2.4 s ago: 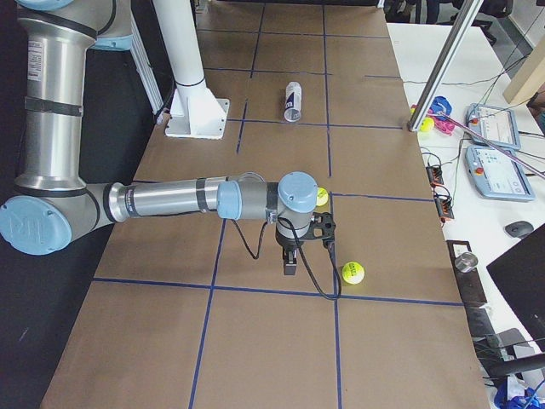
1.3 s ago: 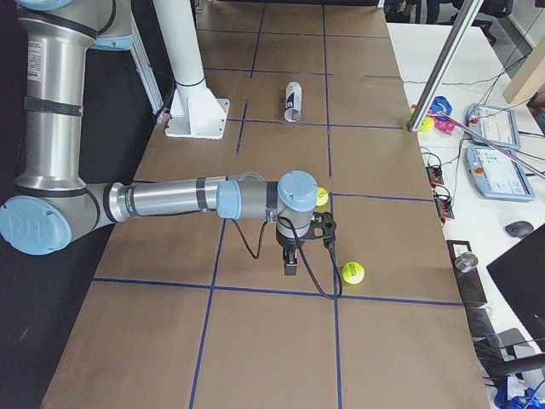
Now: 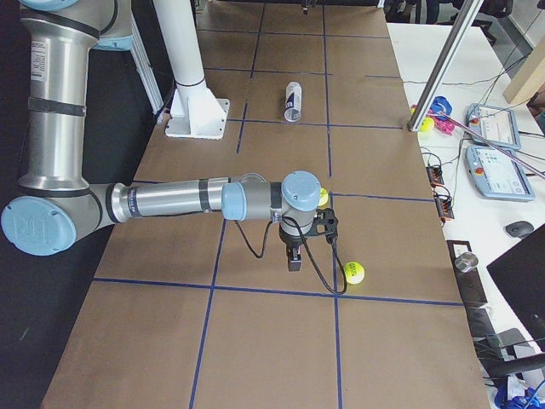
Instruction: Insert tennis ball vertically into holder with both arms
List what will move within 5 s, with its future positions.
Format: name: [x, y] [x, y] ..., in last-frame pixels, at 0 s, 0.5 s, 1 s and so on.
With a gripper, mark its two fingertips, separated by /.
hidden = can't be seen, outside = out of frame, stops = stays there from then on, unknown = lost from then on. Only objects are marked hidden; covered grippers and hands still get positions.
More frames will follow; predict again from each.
robot's left gripper: [313, 15]/[305, 21] [317, 38]/[304, 43] [309, 71]/[294, 76] [309, 87]/[292, 92] [303, 98]/[285, 102] [301, 102]/[283, 106] [297, 107]/[279, 110] [299, 110]/[281, 113] stops

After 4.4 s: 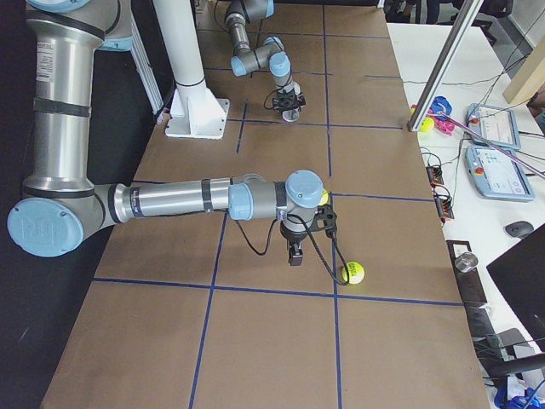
clear tennis ball can: [293, 101] [292, 102] [292, 102] [293, 99] [295, 95] [301, 89] [302, 93] [303, 97] [298, 101] [293, 105] [291, 107]
robot's left gripper: [298, 111]/[281, 114] [298, 112]/[281, 115] [297, 114]/[282, 116] [301, 110]/[287, 113] [306, 100]/[291, 107] [316, 88]/[302, 95] [322, 84]/[310, 90] [317, 88]/[306, 93] [308, 90]/[298, 97] [304, 88]/[292, 96] [303, 88]/[290, 96]
robot's right gripper: [288, 233]/[292, 260] [287, 233]/[292, 260] [287, 233]/[292, 260] [287, 233]/[292, 260] [289, 230]/[294, 257] [298, 220]/[305, 246] [313, 197]/[320, 222] [321, 183]/[328, 205] [326, 176]/[333, 198] stops

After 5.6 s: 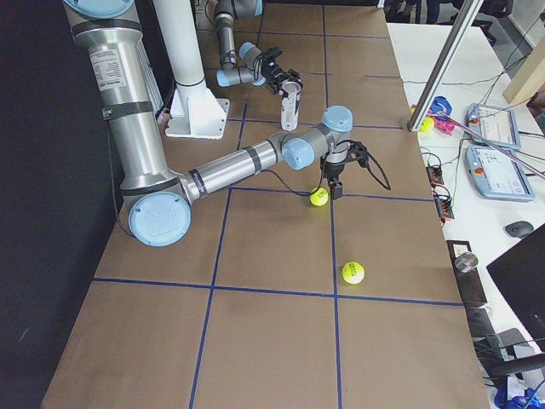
yellow tennis ball: [319, 197] [319, 197] [319, 197] [320, 196] [320, 194] [316, 165] [308, 118] [301, 84] [294, 81] [289, 89] [288, 104]
robot's right gripper: [325, 178]/[333, 198] [318, 180]/[326, 199] [315, 187]/[323, 205] [314, 190]/[322, 208] [317, 188]/[323, 200] [320, 146]/[325, 159] [309, 95]/[310, 109] [300, 77]/[300, 91] [291, 74]/[291, 88] stops

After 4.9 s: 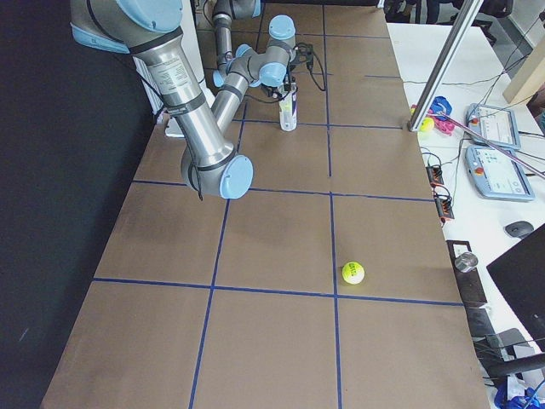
yellow tennis ball: [288, 100] [290, 118] hidden hidden hidden hidden [291, 124] stops
robot's right gripper: [288, 72]/[288, 89] [288, 72]/[288, 90] [299, 80]/[299, 97] [314, 117]/[316, 135] [324, 153]/[330, 172] [326, 183]/[334, 203] [331, 226]/[341, 247] [352, 253]/[362, 274] [353, 259]/[363, 280] [348, 263]/[358, 284] [350, 268]/[360, 284]

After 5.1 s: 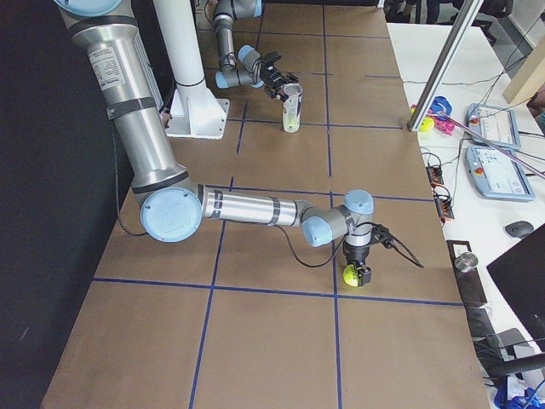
yellow tennis ball: [353, 275] [343, 228] [333, 180] [322, 140] [310, 116] [298, 92] [292, 90] [292, 102] [291, 112] stops
robot's right gripper: [350, 268]/[360, 284] [354, 253]/[363, 267] [345, 191]/[353, 204] [319, 125]/[320, 139] [301, 88]/[298, 101] [294, 80]/[291, 93] [294, 77]/[291, 90] [294, 76]/[291, 89] [295, 72]/[291, 90] [304, 70]/[300, 89] [313, 73]/[309, 93]

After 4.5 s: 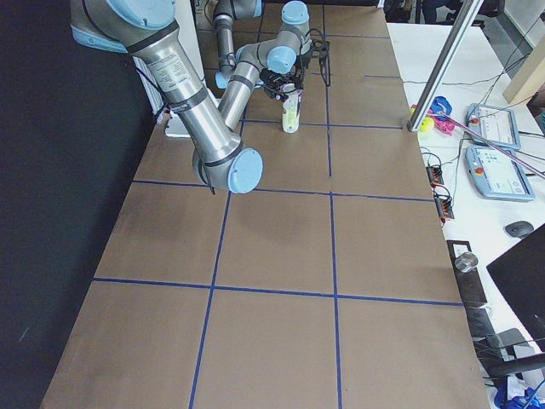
robot's left gripper: [300, 93]/[285, 102] [300, 88]/[285, 96] [302, 76]/[286, 82] [322, 61]/[309, 68] [349, 56]/[339, 64] [351, 54]/[344, 62] [348, 37]/[342, 44] [346, 7]/[342, 14] outside outside outside
robot's right gripper: [306, 70]/[301, 89] [313, 74]/[309, 94] [315, 80]/[311, 100] [317, 93]/[314, 114] [321, 117]/[321, 137] [320, 141]/[321, 161] [320, 176]/[323, 198] [325, 215]/[328, 240] [324, 231]/[325, 258] [317, 241]/[315, 269] [310, 252]/[307, 282]

